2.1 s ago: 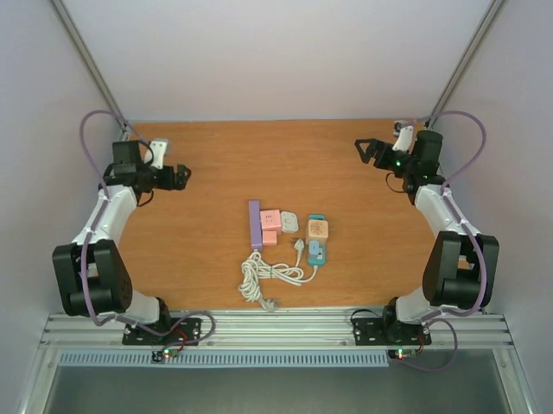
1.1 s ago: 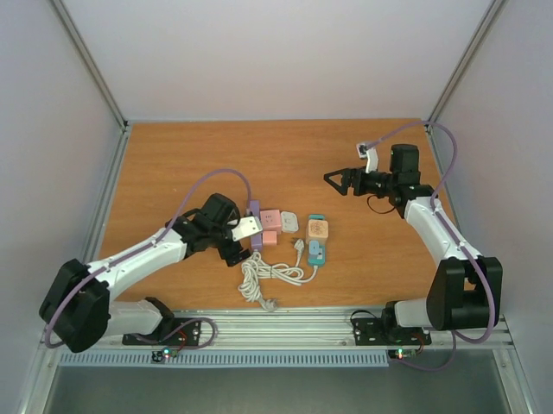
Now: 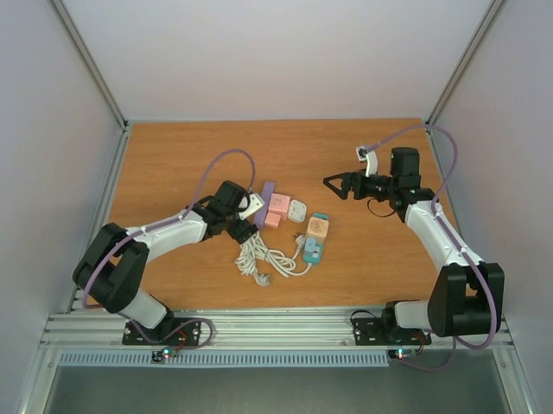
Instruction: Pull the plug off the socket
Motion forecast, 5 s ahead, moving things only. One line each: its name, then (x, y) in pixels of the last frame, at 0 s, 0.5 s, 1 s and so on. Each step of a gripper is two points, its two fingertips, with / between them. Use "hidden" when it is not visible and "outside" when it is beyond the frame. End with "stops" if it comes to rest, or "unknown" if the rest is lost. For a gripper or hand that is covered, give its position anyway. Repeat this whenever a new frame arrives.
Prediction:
white square plug adapter: (297, 211) (297, 211) (297, 211) (297, 211) (297, 212) (290, 214) (279, 217) stops
purple power strip: (264, 204) (264, 203) (264, 203) (264, 203) (264, 203) (261, 201) (258, 195) stops
large pink cube adapter: (279, 205) (280, 204) (280, 204) (280, 204) (279, 204) (275, 204) (268, 202) stops
small pink plug: (272, 220) (272, 218) (272, 218) (272, 218) (272, 219) (264, 216) (253, 211) stops
robot's left gripper: (237, 204)/(254, 229) (235, 204)/(250, 229) (256, 258)/(251, 282) (265, 270)/(258, 291) (259, 274)/(256, 286) (251, 249)/(250, 260) (228, 221)/(230, 230) (221, 223)/(224, 233) (216, 200)/(226, 216) (229, 197)/(235, 211) (234, 197)/(239, 210)
robot's right gripper: (324, 188)/(339, 171) (312, 198)/(325, 179) (304, 208)/(314, 188) (304, 208)/(314, 189) (304, 208)/(314, 189) (295, 218)/(302, 200) (271, 252)/(274, 233) (262, 267)/(265, 247) (270, 282)/(270, 264) (272, 280)/(270, 260) (279, 252)/(281, 232)

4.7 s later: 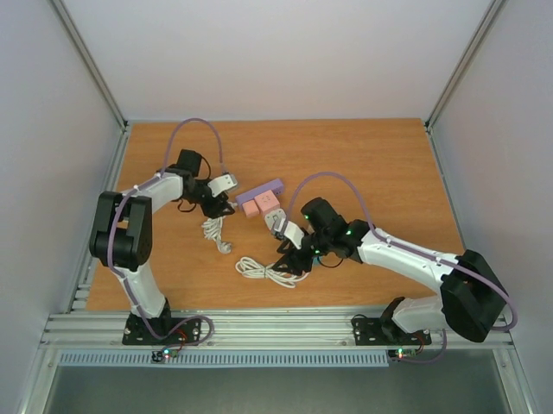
white square plug adapter: (276, 219) (276, 219) (274, 220) (264, 226) (259, 233) (258, 234) (258, 227) (255, 208) (252, 198) stops
purple power strip: (259, 192) (260, 192) (259, 192) (253, 200) (251, 208) (252, 213) stops
large pink cube adapter: (267, 202) (267, 202) (266, 202) (257, 208) (254, 215) (254, 217) (255, 213) (253, 205) stops
small pink plug: (251, 209) (251, 208) (250, 209) (240, 214) (237, 220) (236, 222) (236, 219) (234, 209) stops
robot's left gripper: (231, 198)/(236, 211) (236, 197)/(240, 209) (241, 196)/(243, 204) (233, 199)/(235, 205) (230, 214)/(229, 220) (230, 214)/(229, 218) (231, 213)/(230, 216) (224, 198)/(225, 207) (210, 186)/(216, 204) (224, 189)/(227, 212) (237, 184)/(240, 206)
robot's right gripper: (276, 271)/(275, 251) (281, 242)/(283, 222) (282, 231)/(284, 212) (280, 220)/(283, 201) (273, 189)/(272, 172) (273, 206)/(270, 193) (269, 207)/(266, 198) (266, 203)/(264, 196) (267, 204)/(265, 197) (267, 209)/(264, 200) (272, 200)/(268, 177)

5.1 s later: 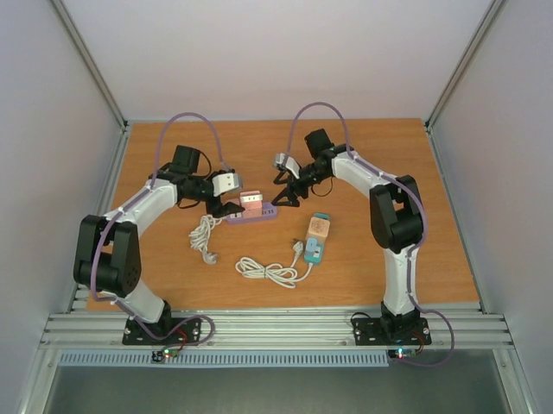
robot's left gripper: (242, 186)/(244, 209) (247, 187)/(249, 201) (248, 189)/(250, 198) (250, 192)/(251, 197) (250, 196)/(250, 200) (249, 196)/(250, 200) (248, 199)/(248, 203) (248, 198)/(248, 202) (248, 196)/(248, 200) stops
robot's right gripper: (275, 206)/(270, 180) (270, 216)/(265, 187) (255, 215)/(249, 185) (252, 213)/(248, 193) (253, 217)/(248, 198) (253, 218)/(248, 198) (252, 221)/(247, 201) (252, 221)/(247, 201) (252, 221)/(247, 201) (255, 225)/(249, 201) (260, 216)/(255, 189)

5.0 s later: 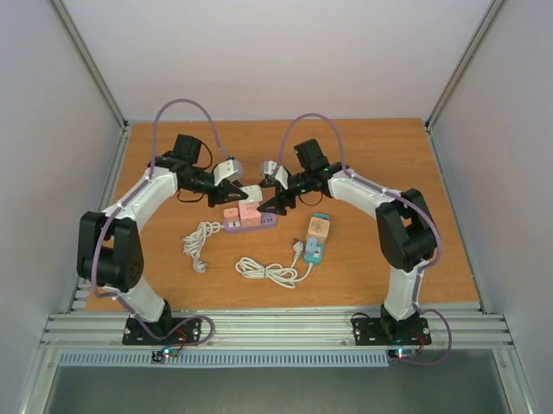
white square plug adapter: (251, 194) (248, 172) (244, 156) (246, 155) (250, 159) (252, 161) (252, 161) (255, 163) (255, 165) (250, 164) (250, 165)
robot's left gripper: (248, 191)/(249, 196) (243, 169)/(244, 174) (238, 153)/(240, 157) (242, 157)/(244, 161) (246, 159)/(248, 163) (248, 161)/(250, 165) (249, 161)/(250, 165) (250, 163)/(250, 167) (250, 165)/(250, 169) (247, 164)/(248, 175) (242, 171)/(241, 183)
robot's right gripper: (261, 211)/(256, 184) (269, 191)/(270, 163) (266, 172)/(267, 161) (261, 171)/(259, 169) (260, 167)/(257, 166) (260, 168)/(257, 166) (260, 171)/(255, 162) (256, 175)/(254, 165) (254, 173)/(253, 166) stops

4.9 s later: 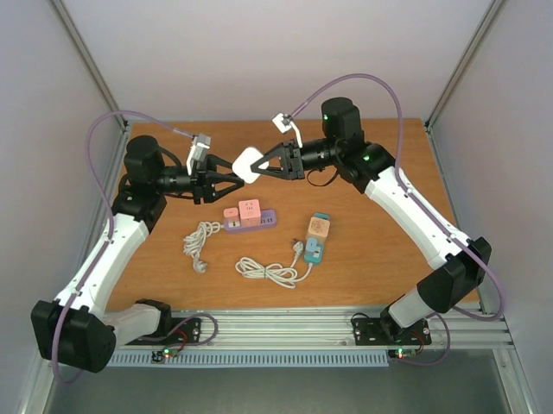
white square plug adapter: (250, 165) (252, 169) (252, 173) (252, 173) (252, 173) (253, 172) (242, 160) (210, 144) (165, 130) (153, 131) (154, 139)
robot's left gripper: (243, 171)/(242, 183) (240, 168)/(238, 184) (238, 171)/(234, 183) (244, 173)/(242, 179) (244, 176)/(243, 180) (245, 175)/(245, 179) (243, 169)/(243, 172) (202, 144)/(205, 145) (159, 134)/(162, 134) (149, 134)/(152, 133) (151, 141)/(154, 140)
robot's right gripper: (252, 171)/(252, 167) (256, 176)/(255, 172) (255, 181)/(255, 176) (254, 179)/(254, 175) (255, 185)/(252, 171) (247, 179)/(245, 167) (245, 161)/(244, 138) (253, 154)/(264, 124) (268, 157)/(284, 131) (288, 156)/(301, 135) (287, 161)/(299, 140)

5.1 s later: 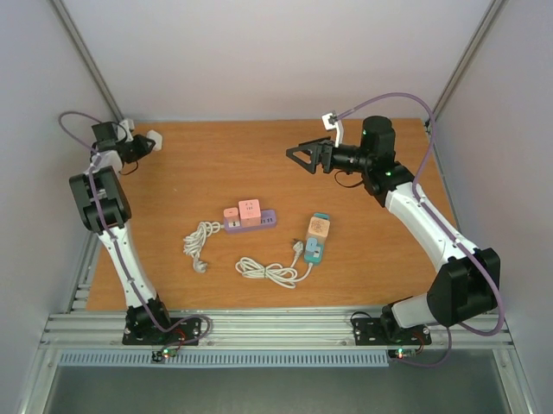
robot's left gripper: (152, 142)/(155, 141) (147, 147)/(158, 140) (140, 151)/(161, 144) (149, 153)/(171, 157) (186, 177)/(202, 195) (209, 194)/(217, 220) (212, 203)/(217, 228) (215, 209)/(218, 229) (225, 211)/(226, 230) (229, 215)/(230, 229) (230, 216)/(230, 224)
robot's right gripper: (287, 161)/(298, 141) (287, 161)/(298, 141) (288, 169)/(298, 146) (291, 189)/(298, 162) (278, 216)/(278, 186) (260, 227)/(254, 197) (254, 225)/(244, 197) (251, 224)/(244, 205) (250, 230)/(243, 211) stops

